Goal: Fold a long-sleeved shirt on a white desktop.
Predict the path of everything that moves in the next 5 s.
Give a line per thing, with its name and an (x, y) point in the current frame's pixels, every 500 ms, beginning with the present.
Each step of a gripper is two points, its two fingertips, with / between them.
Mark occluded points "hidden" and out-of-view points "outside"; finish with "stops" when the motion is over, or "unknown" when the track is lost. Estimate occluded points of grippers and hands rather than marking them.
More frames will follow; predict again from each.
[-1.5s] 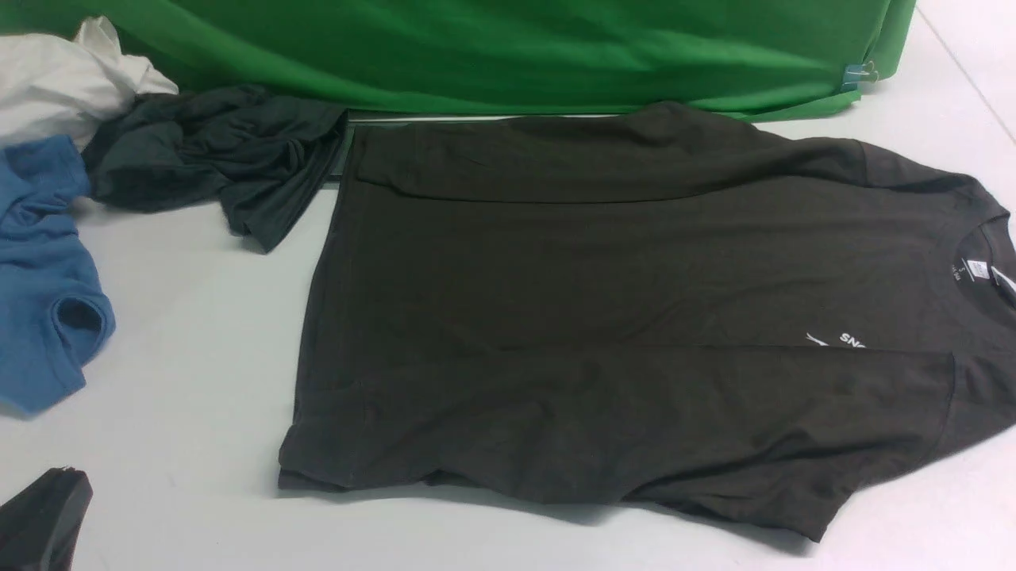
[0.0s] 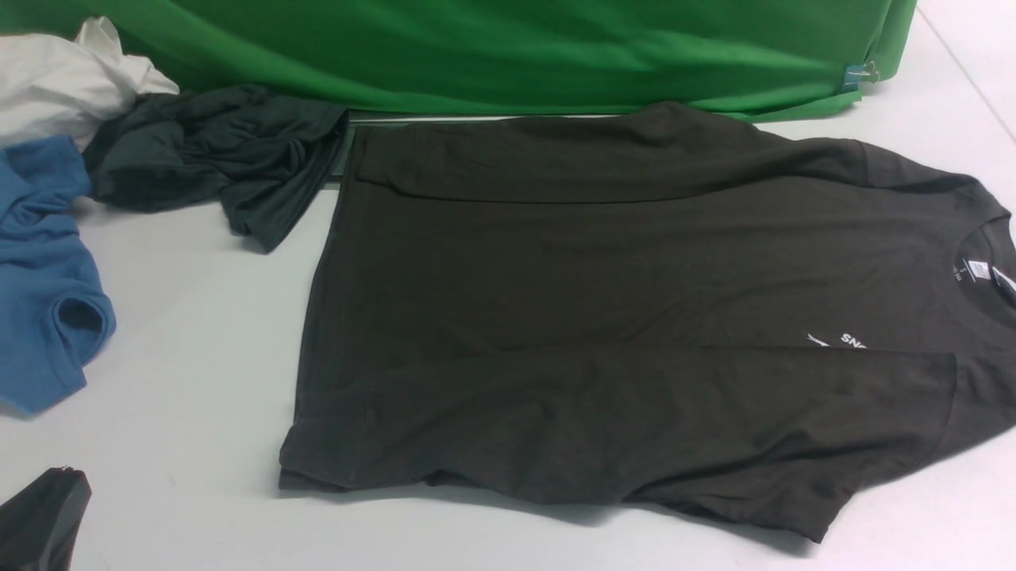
robot's left gripper: (60, 485)/(72, 486) (60, 485)/(71, 486) outside outside outside (221, 92)/(229, 89) (329, 153)/(353, 144) (348, 178)/(384, 157) (357, 173)/(389, 149) (364, 173)/(392, 152) (370, 162)/(384, 151)
robot's right gripper: outside outside outside outside outside (927, 41)/(963, 48) (762, 187)/(796, 186) (756, 154)/(790, 153) (753, 124)/(786, 124) stops

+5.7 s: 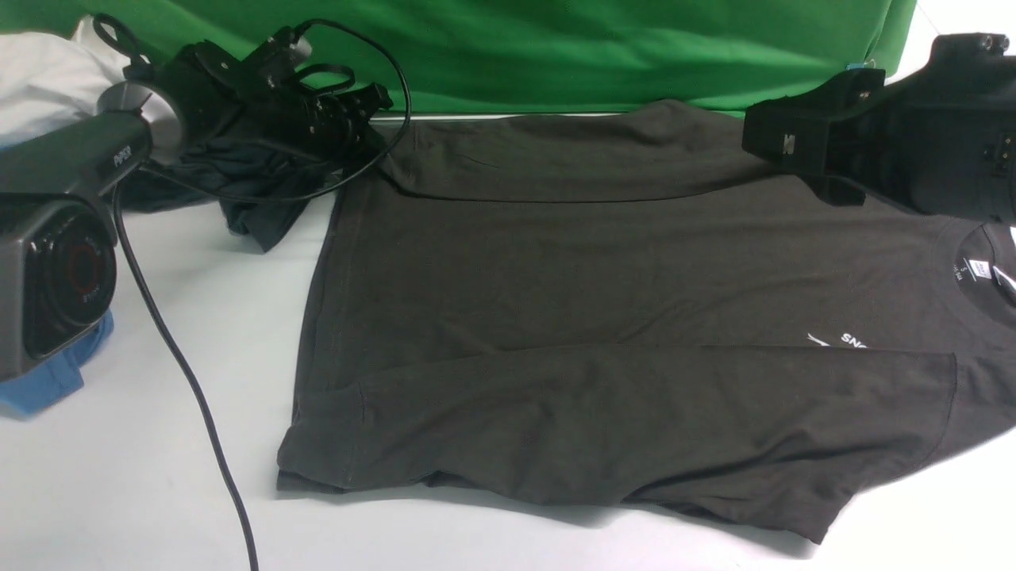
robot's left gripper: (375, 149)/(384, 144) (383, 136)/(385, 135) (357, 141)/(362, 139) (352, 157)/(390, 144) (361, 165)/(398, 153) (379, 158)/(399, 150) (381, 157)/(386, 155) (379, 110)/(384, 107) (379, 184)/(384, 183) (362, 145)/(368, 143) (366, 130)/(372, 127)
robot's right gripper: (753, 125)/(786, 124) (753, 127)/(787, 124) (754, 139)/(788, 137) (754, 140)/(788, 138) (754, 136)/(788, 133) (754, 136)/(788, 133) (754, 136)/(788, 133) (754, 136)/(788, 133) (758, 169)/(792, 167) (769, 219)/(803, 215) (771, 225)/(805, 222)

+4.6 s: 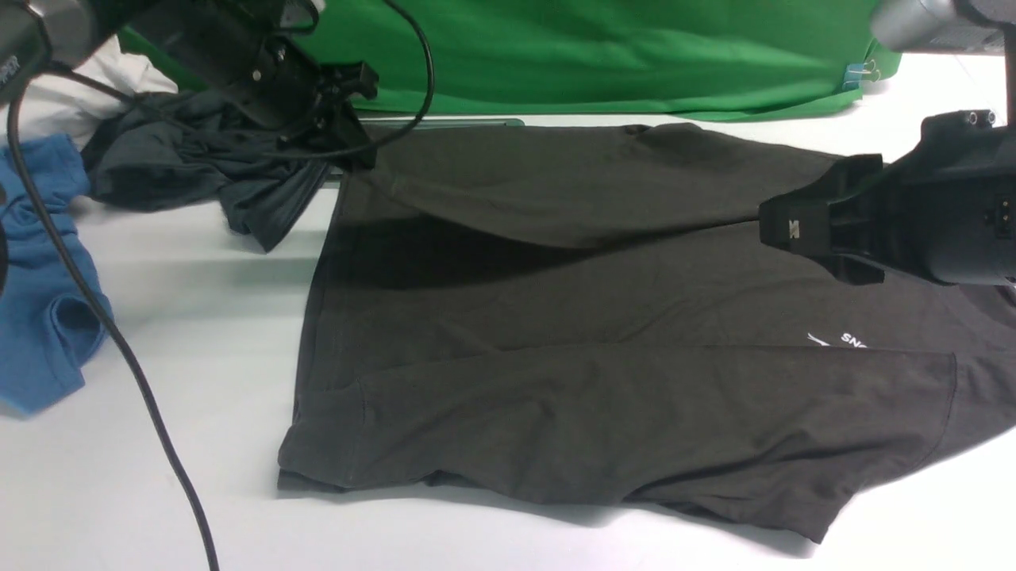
robot's left gripper: (362, 162)/(368, 161) (362, 101)/(369, 99) (345, 167)/(351, 166) (309, 270)/(349, 270) (349, 341)/(369, 377) (343, 366)/(362, 401) (357, 393)/(360, 398) (352, 333)/(353, 335) (377, 234)/(378, 237) (383, 199)/(384, 202) (409, 168)/(410, 172)
robot's right gripper: (769, 219)/(803, 216) (771, 226)/(805, 222) (771, 227)/(805, 224) (771, 227)/(805, 223) (773, 237)/(807, 227) (777, 248)/(811, 238) (781, 259)/(814, 249) (781, 260)/(814, 248) (778, 252)/(812, 241) stops

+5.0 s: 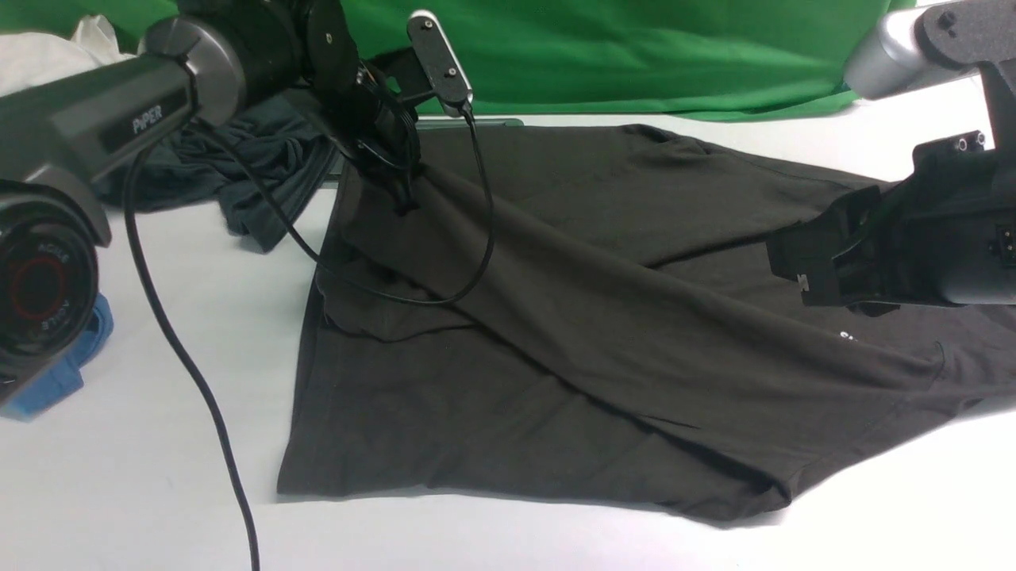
black long-sleeved shirt: (635, 317) (635, 317) (635, 317) (635, 317) (635, 318) (635, 319) (634, 322) (633, 324) (636, 326) (648, 365) (658, 374)
robot's left gripper: (409, 168)/(410, 172) (378, 176)/(410, 214) (232, 184)/(304, 191) (200, 408)/(283, 417) (247, 499)/(320, 478) (292, 473)/(326, 464) (290, 479)/(294, 478) (280, 472)/(284, 472) (279, 477)/(283, 476) (252, 450)/(257, 449) (231, 512)/(236, 512)
robot's right gripper: (778, 251)/(811, 239) (778, 251)/(811, 240) (793, 293)/(825, 277) (777, 250)/(810, 234) (775, 242)/(807, 226) (780, 266)/(812, 249) (810, 459)/(826, 413) (789, 539)/(790, 491) (791, 523)/(791, 516) (859, 501)/(860, 493) (877, 566)/(878, 558)

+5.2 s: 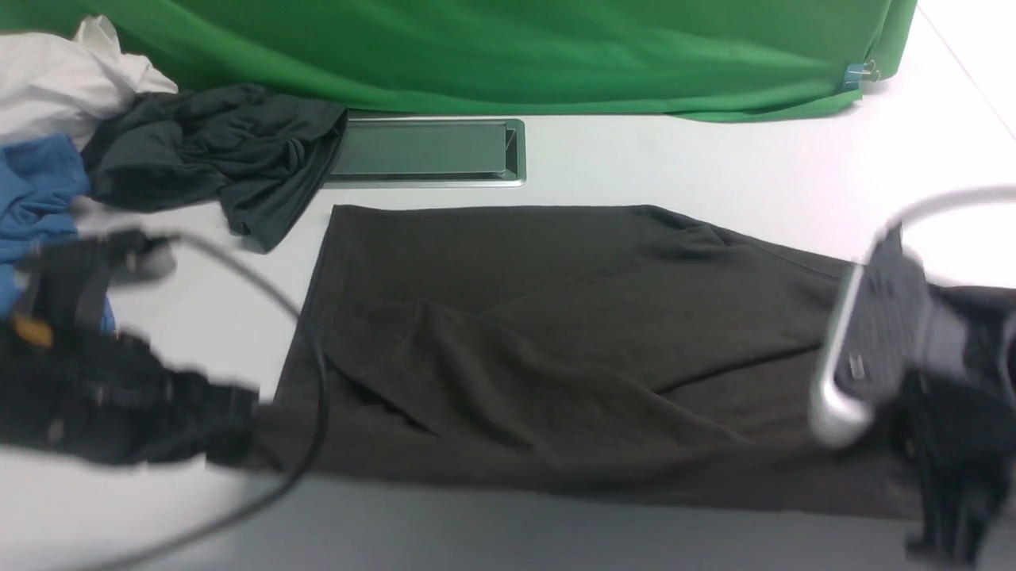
black long-sleeved shirt: (660, 365) (659, 315) (651, 294) (649, 292) (646, 295) (642, 298) (638, 301) (519, 313) (605, 302) (686, 317) (710, 326)
robot's left gripper: (230, 429)/(236, 429) (306, 190)/(310, 189) (345, 182)/(384, 178) (228, 93)/(303, 88) (265, 293)/(327, 259) (287, 305)/(336, 275) (295, 331)/(303, 327) (122, 258)/(131, 254) (589, 60)/(599, 59) (856, 326)/(883, 336) (624, 82)/(704, 124)
robot's right gripper: (853, 457)/(854, 450) (794, 235)/(797, 230) (703, 243)/(724, 224) (766, 95)/(823, 64) (827, 173)/(897, 156) (792, 233)/(858, 211) (843, 217)/(915, 196) outside outside outside outside

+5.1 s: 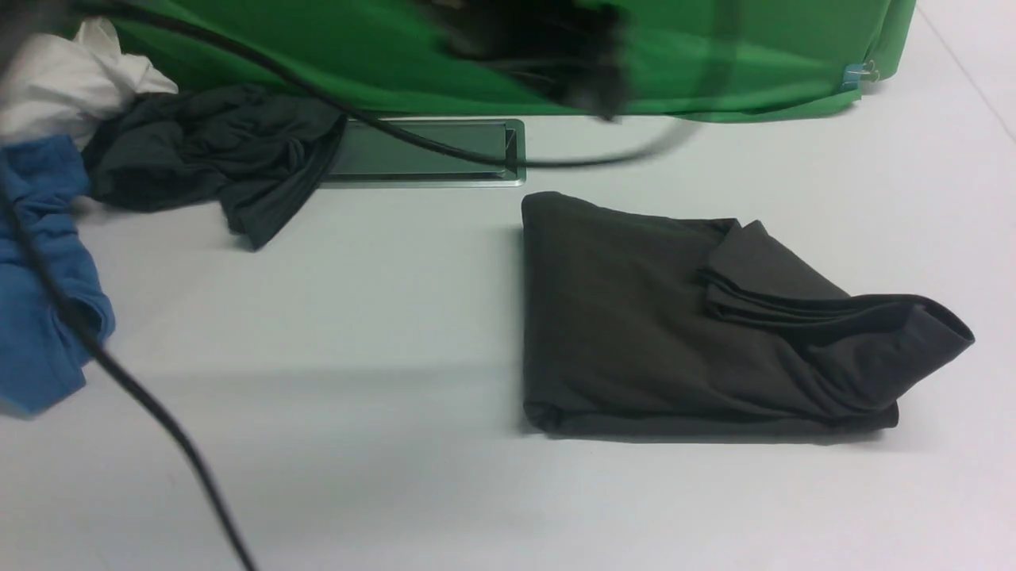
robot's left gripper: (555, 75)/(627, 108) (461, 282)/(462, 283) (461, 309)/(462, 310) (461, 309)/(462, 310) (461, 309)/(462, 310) (460, 312)/(461, 312) (471, 295)/(473, 295) (454, 375)/(456, 375) (163, 487)/(166, 489) (104, 467)/(108, 469) (51, 431)/(55, 433)
robot's right gripper: outside (764, 270)/(770, 268) (701, 314)/(739, 291) (713, 306)/(721, 300) (775, 235)/(778, 233) (852, 216)/(870, 208) (965, 106)/(1014, 99) outside outside outside outside

